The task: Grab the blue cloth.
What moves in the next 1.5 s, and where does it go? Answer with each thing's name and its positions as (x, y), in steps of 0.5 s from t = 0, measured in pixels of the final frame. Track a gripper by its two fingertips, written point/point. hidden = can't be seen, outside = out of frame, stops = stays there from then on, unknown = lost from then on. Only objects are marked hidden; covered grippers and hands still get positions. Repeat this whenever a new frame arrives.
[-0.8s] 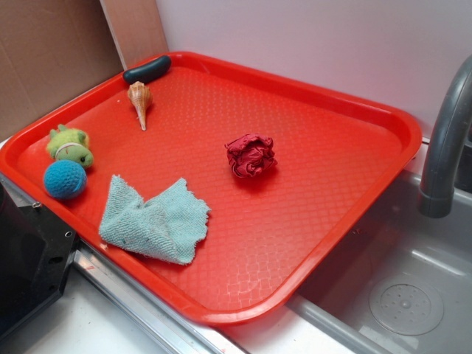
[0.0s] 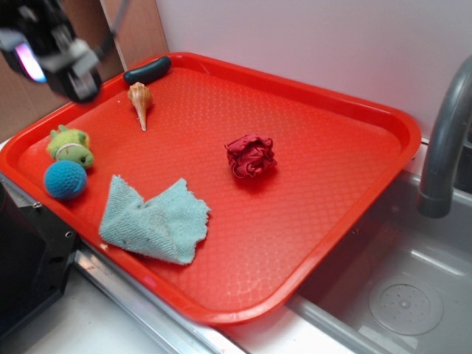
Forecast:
black robot gripper: (24, 72)/(83, 100) (83, 139)/(136, 185) (119, 189)/(164, 240) (123, 215)/(152, 250)

